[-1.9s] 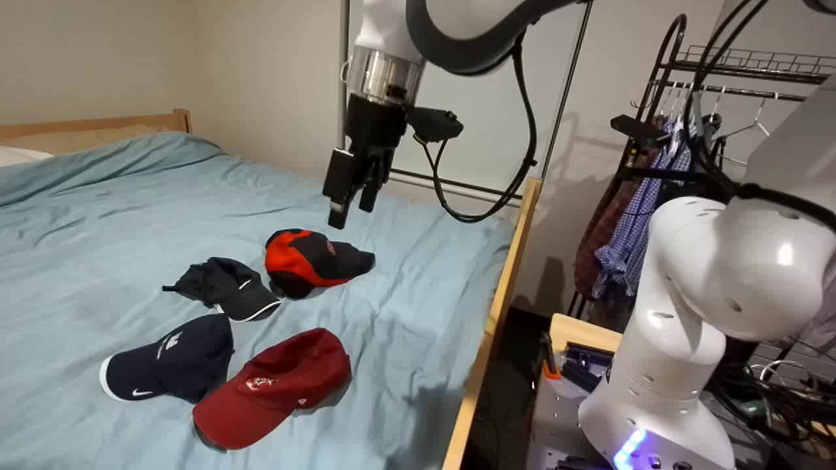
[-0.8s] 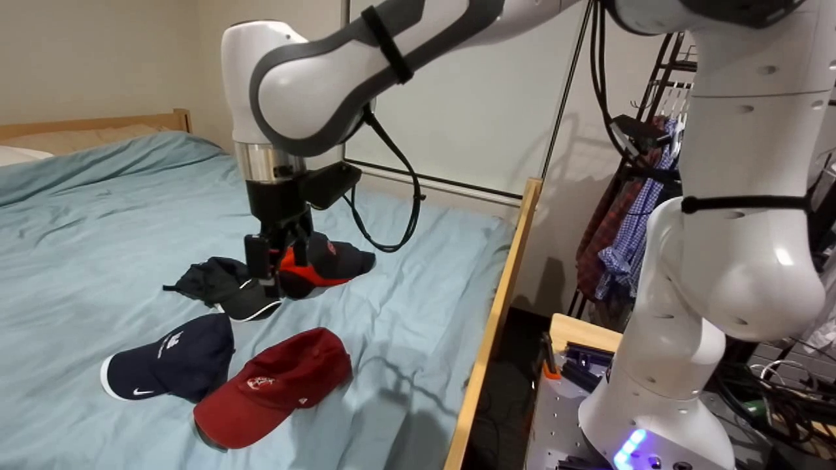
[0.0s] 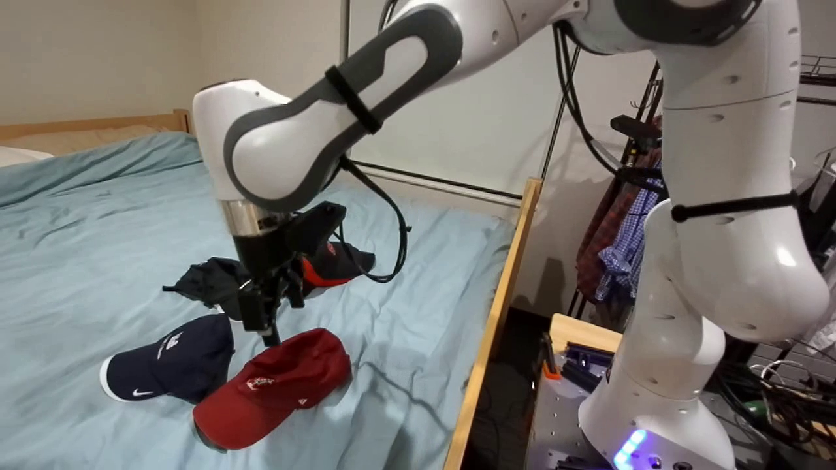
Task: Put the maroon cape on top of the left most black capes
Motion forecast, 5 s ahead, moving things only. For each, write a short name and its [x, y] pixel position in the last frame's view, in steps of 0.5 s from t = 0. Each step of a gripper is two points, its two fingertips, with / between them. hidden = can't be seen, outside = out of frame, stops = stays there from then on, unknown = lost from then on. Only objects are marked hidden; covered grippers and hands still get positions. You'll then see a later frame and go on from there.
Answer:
maroon cap: [273, 388] [273, 388] [273, 388] [273, 388] [273, 388] [274, 388] [276, 389] [276, 391] [285, 379] [314, 332] [307, 298]
gripper: [298, 306]/[274, 341] [259, 342]/[238, 386] [263, 346]/[241, 391] [248, 361]/[219, 411] [231, 377]/[200, 428] [235, 382]/[204, 434] [231, 388]/[210, 422] [222, 393]/[211, 412] [226, 380]/[221, 391] [267, 321]/[266, 324] [266, 258]/[266, 262]

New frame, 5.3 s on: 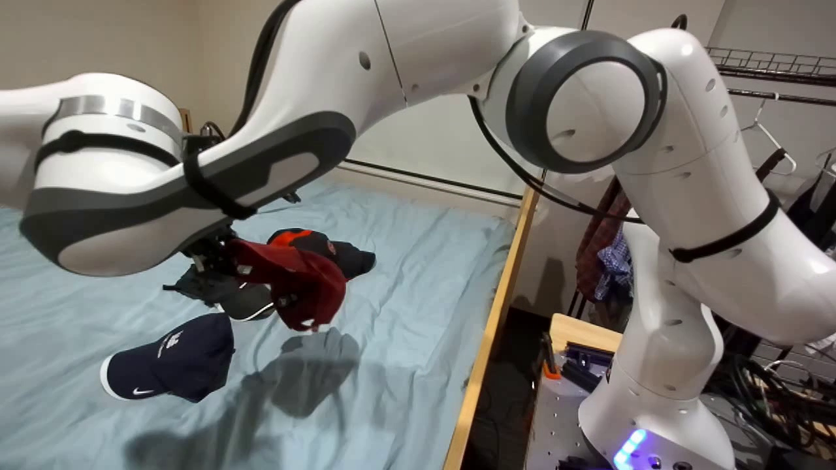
maroon cap: [290, 279] [278, 231] [249, 204] [224, 201] [216, 211] [212, 227] [238, 240] [253, 237] [263, 238] [276, 243] [286, 249]
gripper: [245, 245]/[245, 249] [241, 169]/[242, 172] [208, 172]/[209, 175] [205, 161]/[206, 164] [205, 168]/[207, 171] [184, 180]/[186, 182] [244, 209]/[246, 211] [249, 208]/[252, 210] [271, 187]/[274, 189] [304, 210]/[306, 212] [336, 216]/[341, 220]

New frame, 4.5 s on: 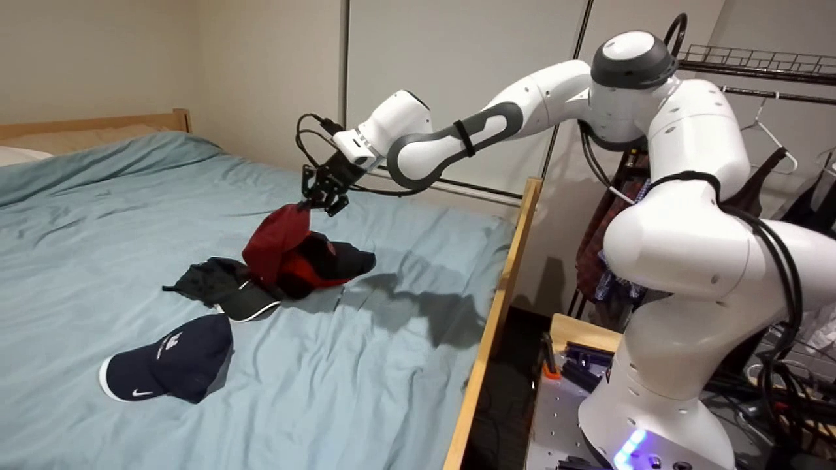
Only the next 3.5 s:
maroon cap: [276, 243] [285, 249] [295, 255] stops
gripper: [301, 210]/[303, 211] [334, 217]/[338, 220] [348, 181]/[363, 197] [322, 164]/[349, 190] [288, 158]/[321, 185] [281, 196]/[322, 215] [296, 219]/[340, 230] [316, 248]/[356, 248]

